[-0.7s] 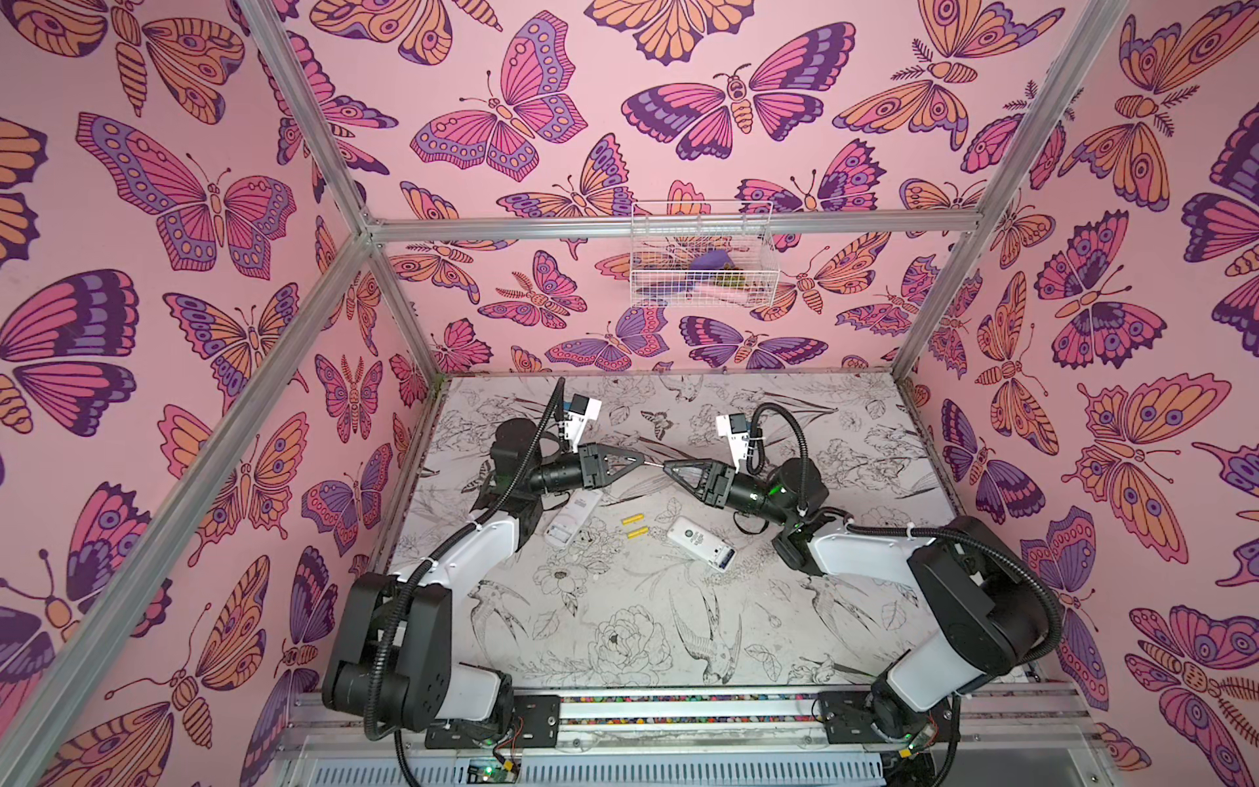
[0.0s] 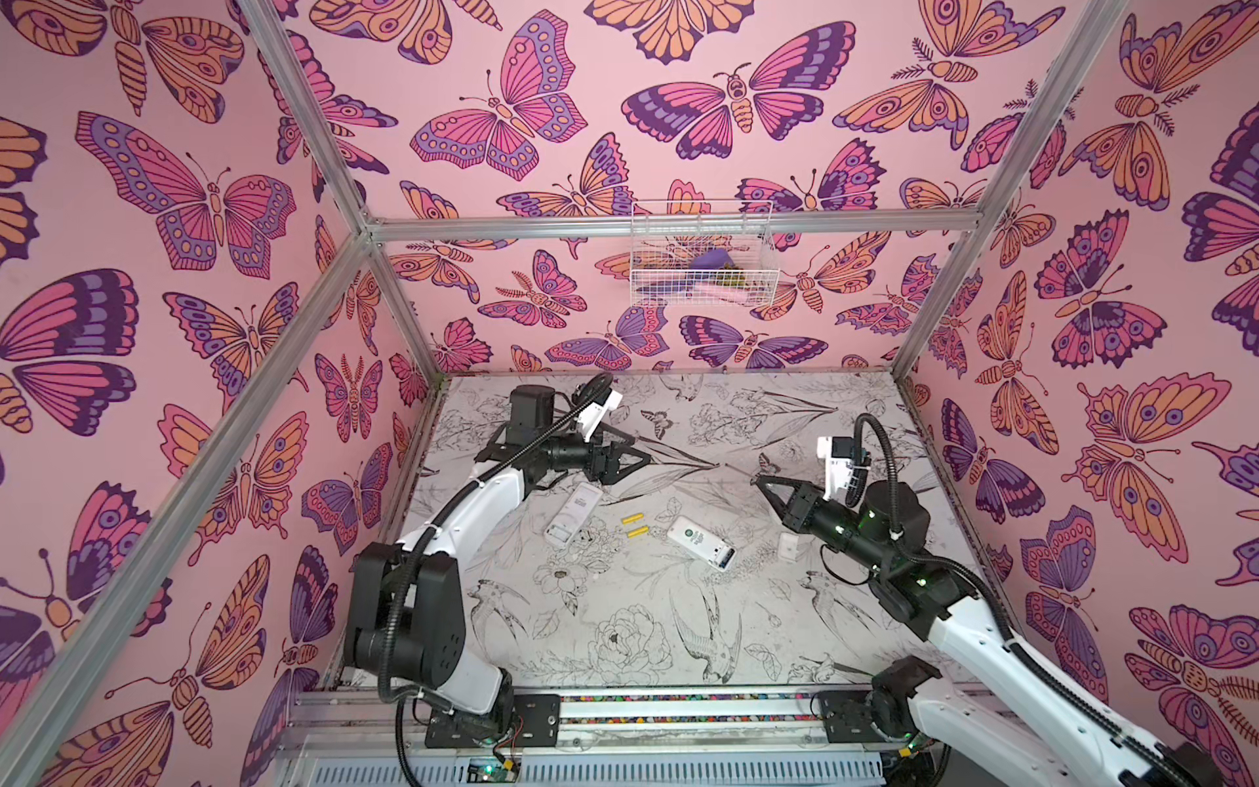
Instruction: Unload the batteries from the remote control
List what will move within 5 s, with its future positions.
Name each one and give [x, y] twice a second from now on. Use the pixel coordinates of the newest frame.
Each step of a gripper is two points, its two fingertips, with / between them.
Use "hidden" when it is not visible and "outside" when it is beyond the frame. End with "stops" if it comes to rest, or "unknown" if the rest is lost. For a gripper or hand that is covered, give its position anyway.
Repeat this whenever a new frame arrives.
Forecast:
left gripper: [637, 441]/[651, 458] [661, 486]/[668, 508] [683, 519]/[684, 544] [698, 535]/[693, 561] [700, 541]/[690, 565] [687, 561]/[679, 588] [667, 549]/[659, 575] [660, 551]/[649, 578] [666, 551]/[657, 576] stops
right gripper: [753, 478]/[753, 482] [766, 523]/[767, 526] [765, 553]/[767, 555] [758, 561]/[760, 563] [757, 563]/[759, 565] [746, 555]/[748, 557] [700, 523]/[702, 527] [693, 535]/[695, 539] [704, 550]/[706, 554] stops

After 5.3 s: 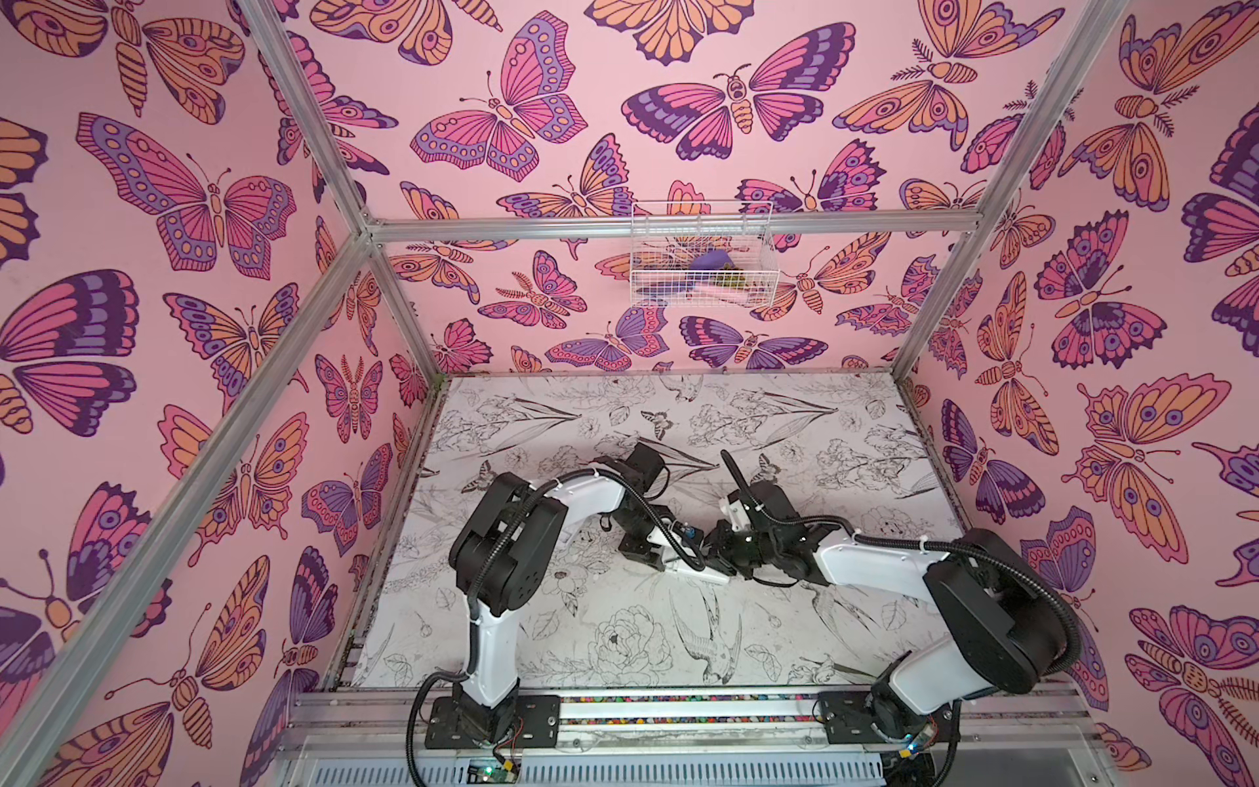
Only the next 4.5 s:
left gripper: [671, 551]/[663, 571] [667, 547]/[659, 569] [628, 515]/[615, 540] [592, 492]/[577, 520] [576, 498]/[563, 527] [570, 502]/[563, 531] [569, 502]/[561, 527] [563, 498]/[557, 525] [558, 495]/[553, 522] [553, 492]/[549, 519]
right gripper: [702, 557]/[704, 561] [716, 527]/[718, 531] [718, 523]/[723, 531] [720, 520]/[729, 532] [722, 523]/[742, 539] [726, 521]/[744, 527] [736, 519]/[748, 521] [758, 508]/[766, 517] [780, 496]/[784, 512] [803, 484]/[803, 508]

